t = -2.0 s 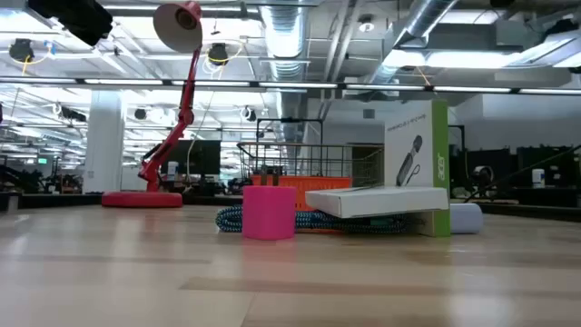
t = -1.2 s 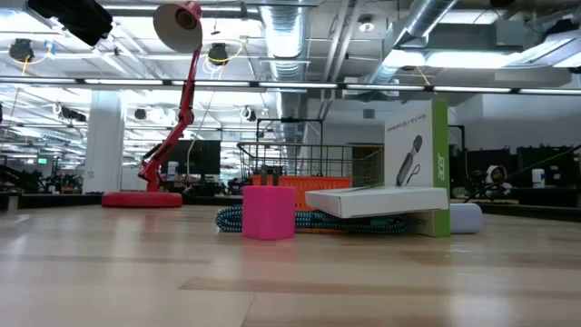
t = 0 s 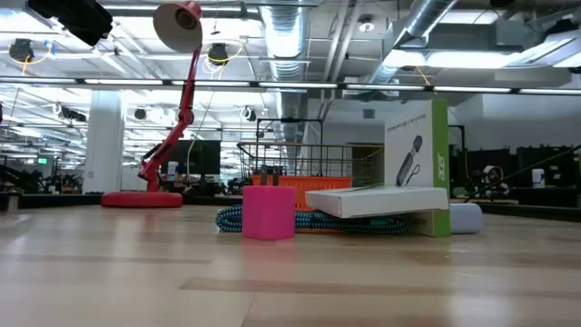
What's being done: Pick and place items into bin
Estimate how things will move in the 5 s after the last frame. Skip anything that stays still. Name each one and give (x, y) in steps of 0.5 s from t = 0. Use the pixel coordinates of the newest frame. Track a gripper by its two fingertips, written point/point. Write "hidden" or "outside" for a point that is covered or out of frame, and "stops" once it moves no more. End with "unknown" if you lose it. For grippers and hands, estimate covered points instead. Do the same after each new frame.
right gripper: outside outside outside outside outside outside outside (392, 25)/(390, 40) (389, 66)/(393, 81) (382, 76)/(394, 92) (375, 76)/(395, 92)

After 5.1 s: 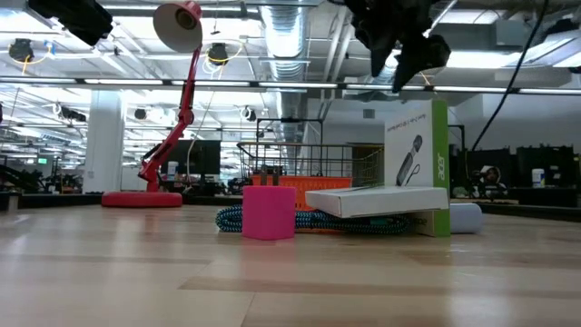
white and green Acer box: (416, 168) (416, 168) (416, 168) (416, 168) (416, 168) (416, 168) (416, 168) (418, 168) (426, 169) (427, 169) (431, 168)
right gripper: (374, 76)/(395, 92) (379, 85)/(403, 100) (378, 95)/(407, 109) (378, 94)/(408, 109) (379, 94)/(409, 109) (379, 94)/(409, 109) (378, 95)/(408, 109) (377, 102)/(407, 114) (382, 131)/(411, 133) (392, 134)/(412, 135) (401, 136)/(410, 135)

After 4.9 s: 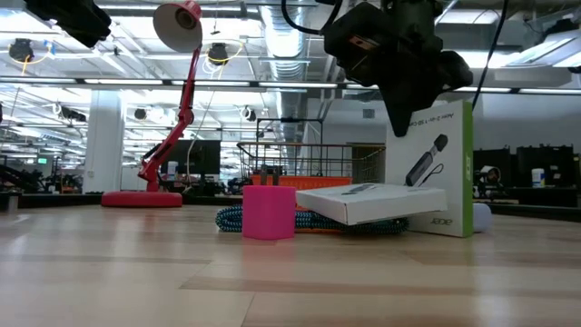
white and green Acer box: (429, 169) (436, 165) (402, 119) (352, 101) hidden hidden hidden hidden hidden hidden hidden
right gripper: (400, 136)/(409, 135) (405, 134)/(414, 134) (385, 92)/(394, 93) (347, 76)/(355, 80) (321, 83)/(329, 89) (310, 92)/(322, 101) (328, 73)/(339, 86) (407, 91)/(411, 90) (455, 130)/(451, 123) outside outside

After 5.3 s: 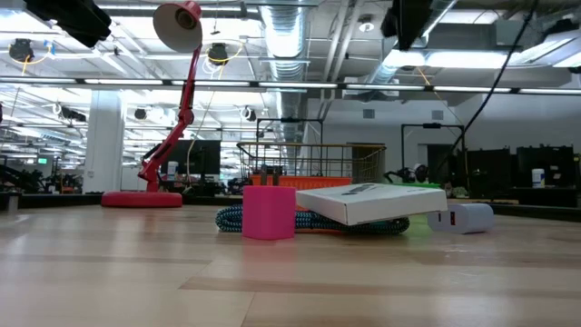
right gripper: (404, 51)/(402, 45) (383, 70)/(383, 63) (370, 82)/(371, 74) (361, 89)/(363, 82) (393, 59)/(393, 53) (424, 30)/(423, 25) (424, 77)/(423, 68) (426, 90)/(425, 81) (423, 29)/(427, 22) outside outside

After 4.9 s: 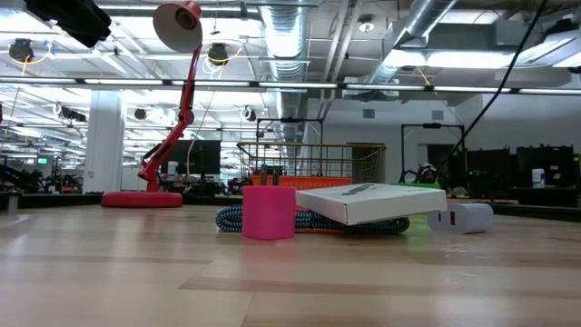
right gripper: outside outside (478, 39)/(509, 66) (473, 94)/(514, 131) (457, 139)/(507, 179) (455, 145)/(489, 186) (531, 202)/(572, 205) outside outside outside (480, 40)/(484, 49)

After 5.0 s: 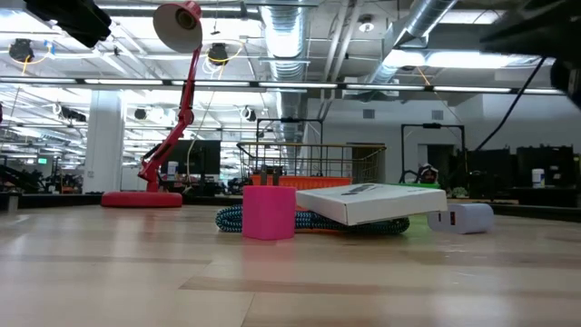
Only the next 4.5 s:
right gripper: (480, 40)/(484, 49) (474, 98)/(478, 113) (471, 132)/(482, 162) (451, 142)/(472, 187) (437, 156)/(464, 203) (425, 165)/(456, 214) (416, 170)/(448, 216) (414, 170)/(446, 217) stops

